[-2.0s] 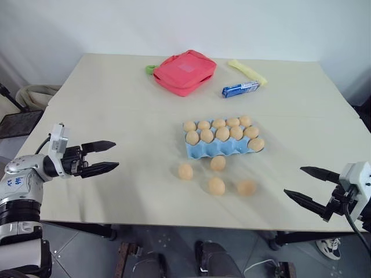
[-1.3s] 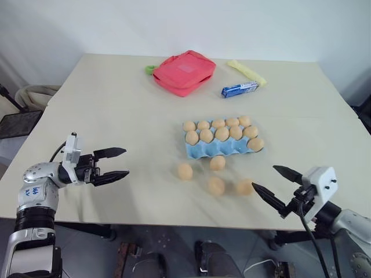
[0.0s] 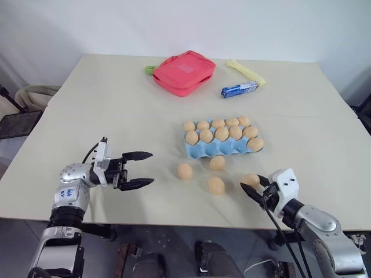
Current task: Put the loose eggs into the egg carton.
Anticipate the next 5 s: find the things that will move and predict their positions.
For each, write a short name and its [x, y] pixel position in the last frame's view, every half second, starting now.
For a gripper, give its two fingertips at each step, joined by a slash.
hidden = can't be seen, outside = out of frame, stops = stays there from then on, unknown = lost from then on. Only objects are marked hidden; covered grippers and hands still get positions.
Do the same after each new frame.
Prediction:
brown egg: [250, 181] [247, 167] [242, 149] [241, 145] stops
brown egg: [216, 186] [216, 186] [216, 186] [216, 186] [216, 186] [216, 186] [216, 186] [222, 172] [238, 140] [228, 144] [227, 146]
left gripper: [153, 155]/[154, 180] [155, 154]/[156, 180] [156, 154]/[158, 180] [158, 153]/[159, 179] [159, 150]/[160, 175] stops
right gripper: [240, 183]/[257, 175] [237, 169]/[253, 161] [233, 151]/[249, 144] [227, 149]/[246, 135] [223, 163]/[240, 145] [215, 190]/[228, 170] [203, 193]/[217, 174] [213, 175]/[224, 164] [228, 141]/[241, 132] [218, 145]/[232, 136] [213, 147]/[230, 132]

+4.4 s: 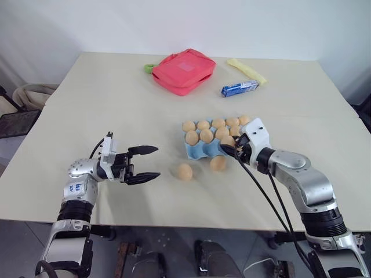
brown egg: [218, 163] [218, 163] [218, 163] [218, 163] [218, 163] [218, 164] [218, 166] [219, 155] [217, 141] [214, 144] [213, 148]
right gripper: [220, 145]/[232, 136] [213, 148]/[231, 133] [212, 144]/[229, 126] [216, 159]/[233, 142] [219, 174]/[236, 158] [209, 171]/[227, 157] [209, 168]/[225, 157] [211, 156]/[224, 148] [208, 143]/[222, 133] [208, 148]/[223, 135] [214, 155]/[232, 136]

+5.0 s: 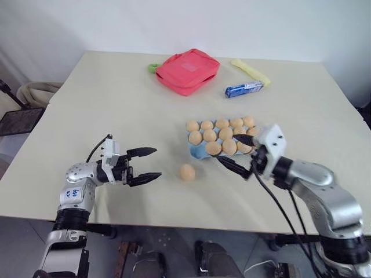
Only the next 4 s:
brown egg: [185, 171] [185, 171] [185, 171] [185, 171] [188, 172] [190, 163] [194, 151] [197, 150] [199, 149]
left gripper: [157, 150]/[162, 173] [142, 152]/[152, 174] [143, 160]/[155, 182] [176, 157]/[190, 177] [187, 162]/[200, 181] [188, 156]/[201, 168] [192, 142]/[206, 156] [197, 135]/[211, 152] [199, 133]/[213, 151]
right gripper: [214, 155]/[232, 136] [255, 185]/[266, 158] [277, 192]/[289, 169] [275, 184]/[290, 162] [273, 184]/[289, 162] [271, 183]/[287, 162] [269, 184]/[285, 164] stops

